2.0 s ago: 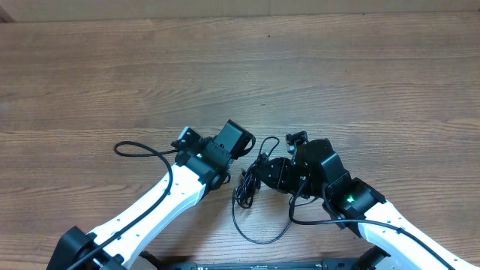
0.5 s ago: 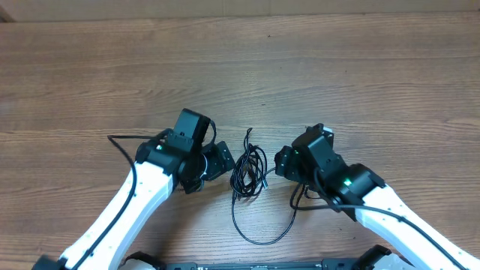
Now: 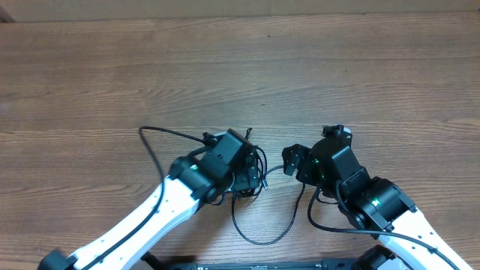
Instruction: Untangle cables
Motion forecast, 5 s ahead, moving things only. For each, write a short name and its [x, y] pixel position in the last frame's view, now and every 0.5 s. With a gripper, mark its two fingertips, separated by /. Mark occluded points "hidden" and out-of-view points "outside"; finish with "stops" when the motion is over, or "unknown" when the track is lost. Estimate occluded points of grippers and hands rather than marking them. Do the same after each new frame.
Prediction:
tangled black cables: [253, 177] [251, 178] [251, 178] [254, 167] [255, 170] [255, 171] [254, 165] [254, 159] [239, 154] stops
robot's left gripper: [219, 180]/[253, 172] [221, 176]/[237, 171] [231, 171]/[231, 171] [236, 154]/[237, 154] [241, 156]/[241, 156] [243, 157]/[243, 157] [247, 158]/[247, 158] [226, 153]/[226, 153] [213, 140]/[213, 140] [198, 153]/[233, 147] [213, 169]/[239, 144]
robot's right gripper: [286, 152]/[318, 163] [288, 155]/[320, 166] [288, 156]/[320, 166] [273, 164]/[293, 169] [249, 154]/[264, 157] [250, 149]/[261, 154] [262, 145]/[262, 145] [272, 139]/[272, 139] [310, 120]/[311, 121] [307, 137]/[318, 145] [313, 144]/[328, 156]

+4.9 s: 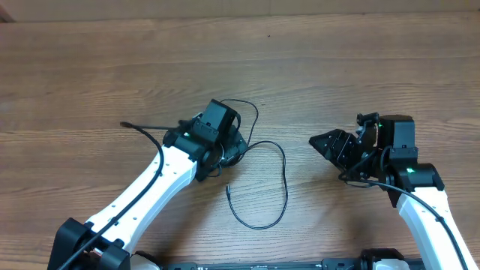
robot's left gripper: [210, 166]/[238, 143] [221, 169]/[231, 150] [216, 171]/[220, 158] [219, 165]/[219, 164] [222, 149]/[222, 149] [200, 141]/[201, 140] [203, 168]/[212, 140] [206, 145]/[208, 139] [180, 152]/[180, 132] [178, 131]/[192, 103] [200, 126]/[218, 126]
robot's right gripper: [312, 142]/[326, 153] [315, 147]/[332, 160] [316, 147]/[332, 160] [316, 147]/[332, 160] [316, 147]/[332, 160] [317, 147]/[333, 160] [317, 147]/[334, 160] [317, 148]/[335, 162] [318, 148]/[337, 163] stops

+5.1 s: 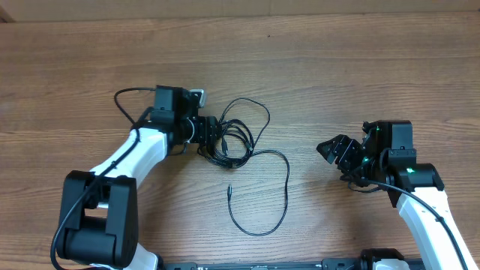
robot's left gripper: [201, 126]/[220, 127] [190, 127]/[206, 129] [198, 136]/[198, 136] [193, 158]/[193, 158] [185, 174]/[185, 174] [164, 168]/[169, 166] [186, 150]/[212, 136] [213, 162]/[225, 146] [217, 154]/[218, 153] [212, 124]/[213, 124] [226, 139]/[226, 139]
robot's right gripper: [320, 148]/[338, 163] [320, 148]/[338, 163] [320, 148]/[338, 163] [320, 148]/[338, 163] [320, 148]/[338, 163] [320, 147]/[340, 163] [321, 147]/[340, 163] [321, 148]/[341, 164] [320, 150]/[341, 166] [313, 149]/[332, 165] [260, 158]/[279, 159]

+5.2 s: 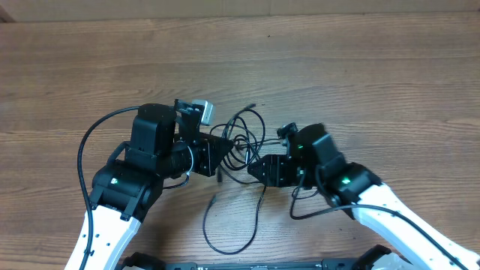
tangled black cables: [239, 157] [234, 162] [231, 167] [232, 167] [234, 163] [234, 163] [231, 168] [242, 164] [254, 157] [258, 157] [259, 159]
robot's left gripper: [232, 145]/[232, 145] [230, 153]/[230, 153] [209, 147]/[210, 147] [210, 147]/[210, 147] [223, 145]/[224, 145] [226, 145]/[226, 145] [191, 152]/[191, 152] [181, 146]/[182, 146] [233, 134]/[233, 134] [246, 138]/[246, 138] [247, 142]/[247, 142]
robot's right gripper: [250, 169]/[265, 168] [294, 174]/[299, 176] [298, 166]/[316, 173] [266, 157]/[282, 151] [245, 165]/[256, 157] [246, 163]/[246, 163] [276, 137]/[276, 137] [335, 120]/[340, 121] [315, 138]/[322, 141] [280, 140]/[289, 140] [276, 118]/[282, 125]

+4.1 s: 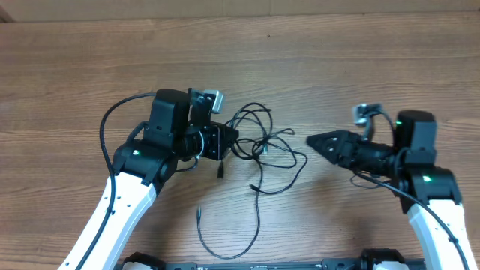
tangled black cables: [257, 155] [258, 157] [260, 159] [261, 160] [262, 163] [258, 165] [264, 164] [273, 163] [279, 162] [290, 165] [296, 162]
robot's left gripper: [237, 134]/[238, 134] [247, 139]/[247, 139] [247, 142]/[247, 142] [247, 145]/[248, 145] [250, 149]/[250, 149] [245, 151]/[246, 152] [207, 146]/[215, 147] [209, 146]/[240, 131] [266, 143]/[291, 134] [281, 149]/[305, 146] [263, 150]/[289, 147]
robot's right gripper: [306, 141]/[314, 144] [279, 135]/[288, 134] [270, 121]/[275, 130] [257, 102]/[260, 115] [251, 92]/[251, 99] [243, 107]/[243, 107] [276, 102]/[276, 102] [299, 103]/[299, 103] [290, 109]/[290, 109] [294, 110]/[294, 110] [323, 86]/[323, 86]

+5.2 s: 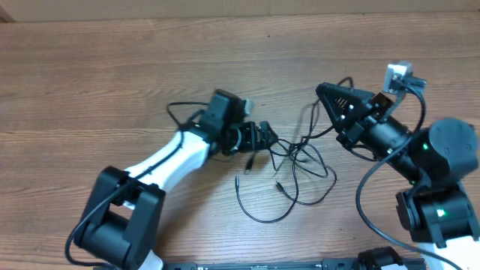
tangled black cables: [295, 159] [290, 159] [285, 159] [275, 156] [264, 153] [268, 147] [268, 147] [267, 146] [266, 146] [266, 145] [270, 143]
robot's left gripper: [249, 143]/[276, 137] [248, 127]/[273, 136] [261, 125]/[291, 134] [250, 129]/[282, 129] [170, 152]/[204, 142] [164, 150]/[196, 135] [180, 150]/[211, 135] stops
robot's right gripper: [320, 86]/[321, 86] [299, 88]/[299, 87] [284, 106]/[284, 106] [291, 105]/[292, 104] [354, 67]/[354, 67] [371, 69]/[372, 69] [350, 102]/[359, 121] [316, 112]/[329, 139] [308, 110]/[313, 122] [306, 91]/[306, 91] [306, 67]/[306, 67]

